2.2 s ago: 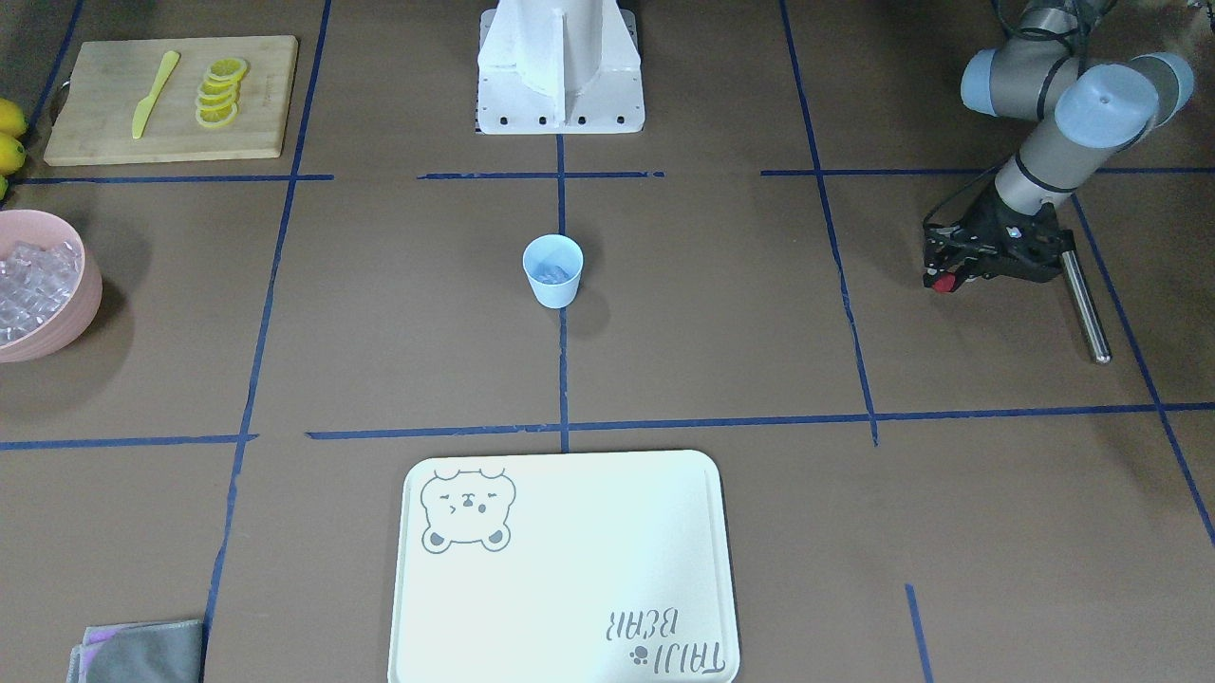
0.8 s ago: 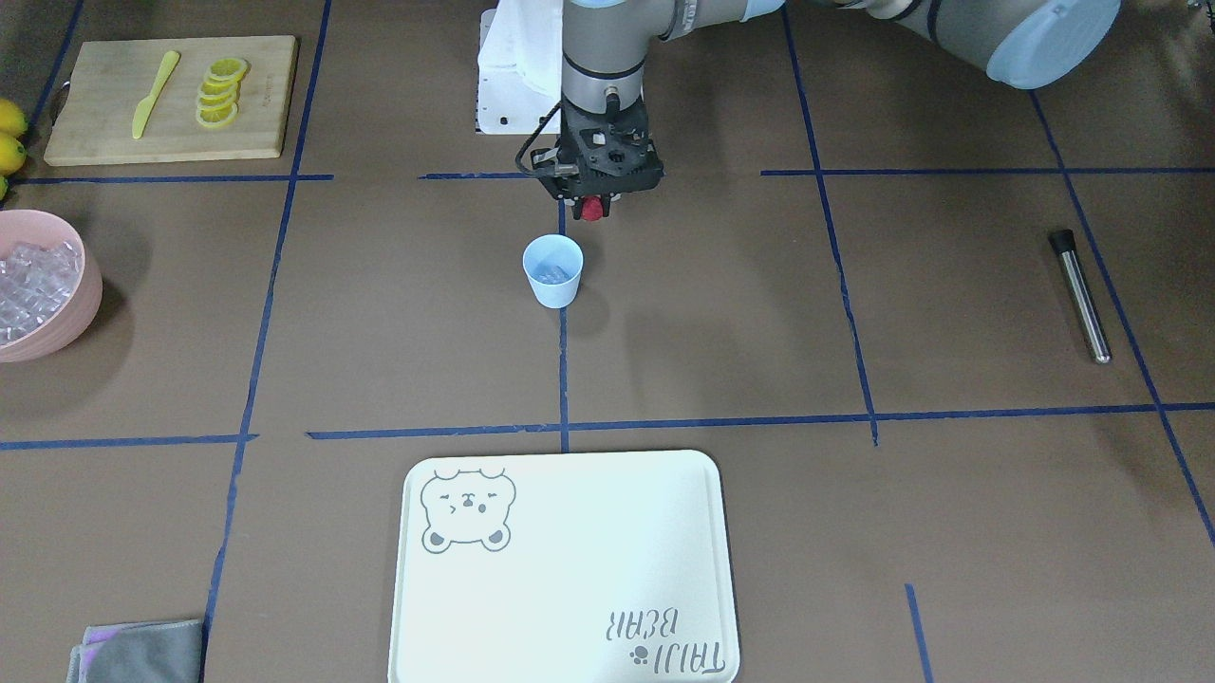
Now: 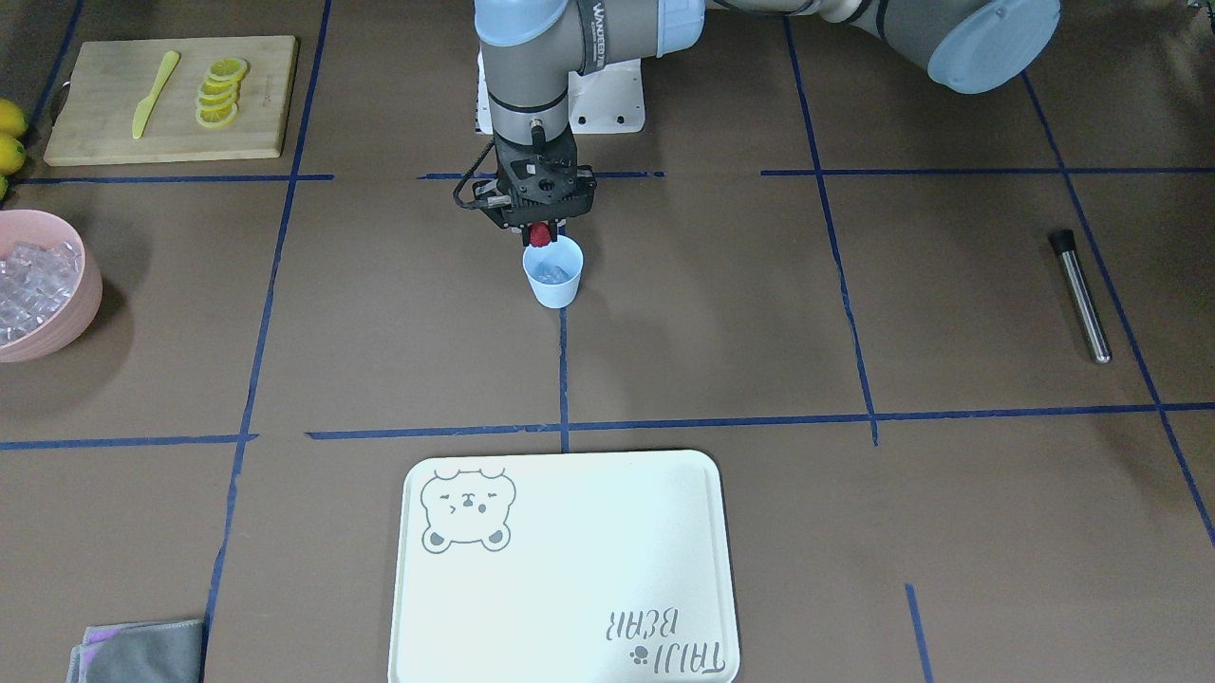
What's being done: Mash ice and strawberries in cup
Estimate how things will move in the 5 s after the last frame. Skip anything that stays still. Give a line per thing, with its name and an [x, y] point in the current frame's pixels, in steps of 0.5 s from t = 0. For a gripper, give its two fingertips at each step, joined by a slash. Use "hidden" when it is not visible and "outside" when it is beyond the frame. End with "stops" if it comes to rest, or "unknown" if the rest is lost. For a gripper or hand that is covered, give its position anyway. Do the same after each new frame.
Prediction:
red strawberry: [539, 233] [548, 249] [556, 264] stops
robot's left gripper: [549, 248]/[526, 252] [565, 257]/[529, 263] [604, 250]/[536, 259] [759, 260]/[687, 257] [1002, 285]/[925, 276] [1156, 284]/[1077, 275] [1167, 309]/[1097, 304] [1159, 328]/[1103, 330] [1128, 325]/[1077, 327] [1111, 325]/[1064, 326] [1102, 326]/[1065, 327]

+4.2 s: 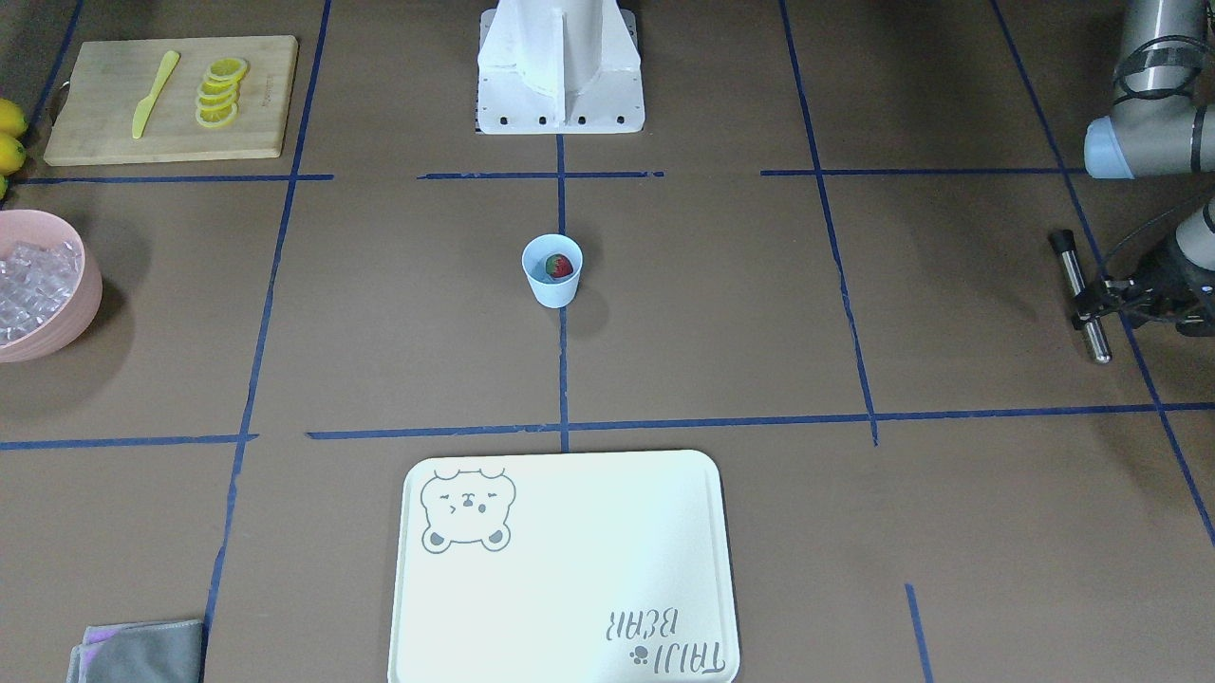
steel muddler with black tip: [1080, 296] [1077, 297] [1074, 297] [1058, 312] [1030, 341] [942, 336] [843, 325] [723, 272] [591, 194] [572, 201] [560, 213]
robot's left gripper: [1120, 325]/[1070, 326] [1109, 325]/[1062, 325] [1094, 328]/[1069, 328] [1080, 336]/[1062, 335] [1045, 371]/[1024, 362] [989, 390]/[967, 373] [866, 360]/[846, 337] [714, 285]/[701, 262] [585, 188]/[575, 167] [549, 172]/[539, 151] [552, 214]/[542, 194]

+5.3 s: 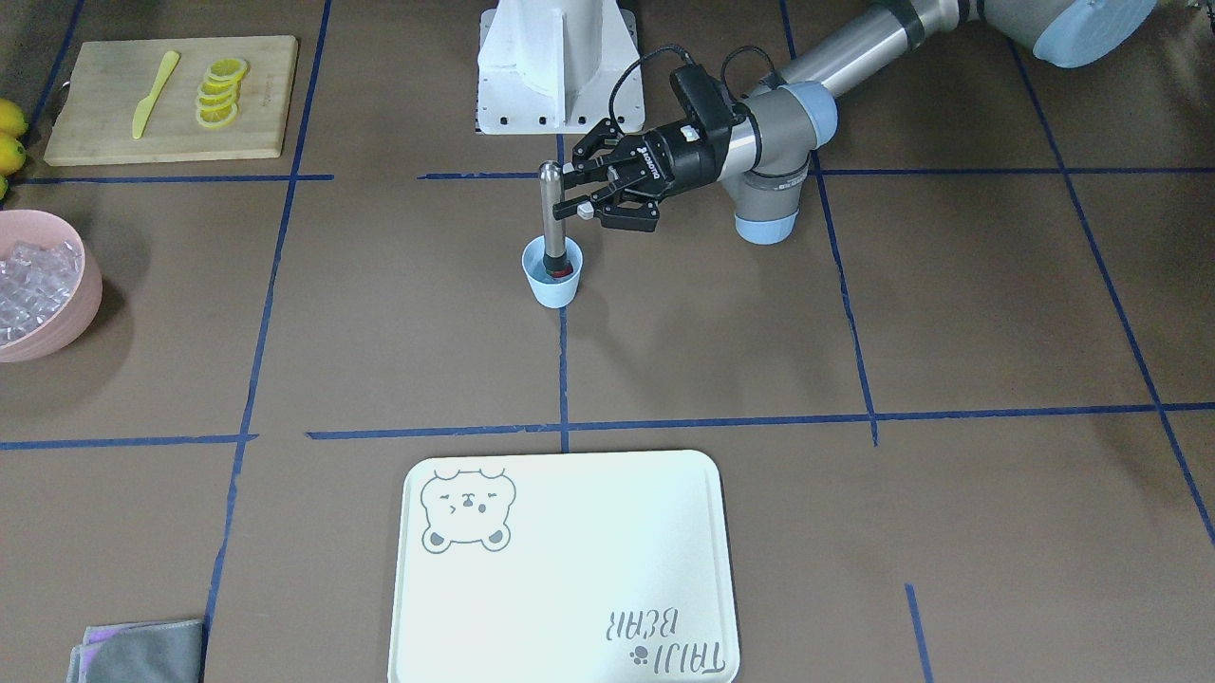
steel muddler with black tip: [552, 220] [549, 219] [546, 217] [555, 229] [577, 254] [598, 280] [679, 291] [782, 298] [887, 297] [998, 267] [1077, 251]
robot's left gripper: [548, 214]/[538, 194] [550, 224]/[540, 206] [545, 222]/[535, 203] [539, 210]/[528, 190] [539, 244]/[525, 225] [583, 303]/[566, 287] [630, 303]/[613, 290] [748, 324]/[730, 311] [899, 326]/[875, 316] [1055, 309]/[1029, 308] [1101, 283]/[1078, 285]

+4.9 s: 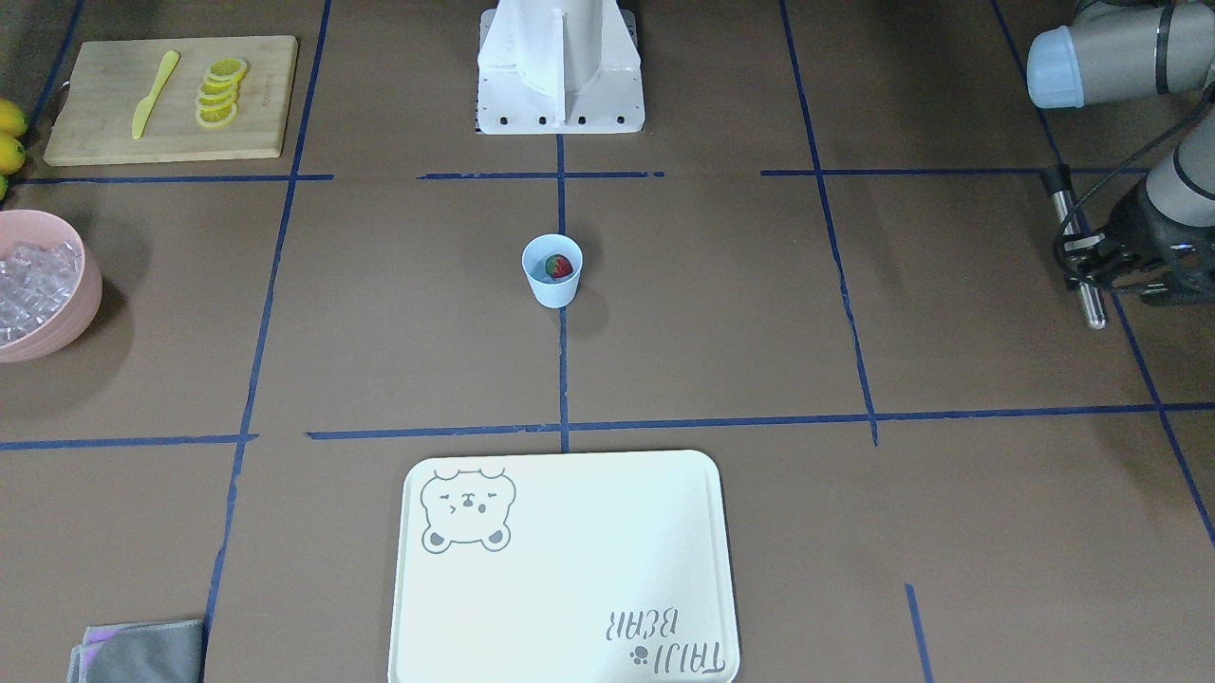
steel muddler with black tip: [1076, 247] [1078, 263] [1079, 279] [1080, 295] stops
robot's left gripper: [1095, 285]/[1071, 286] [1110, 298]/[1090, 299] [1114, 310]/[1095, 312] [1120, 316]/[1087, 319] [1126, 313]/[1069, 317] [1168, 303]/[1105, 298] outside/[1198, 283] outside outside outside outside

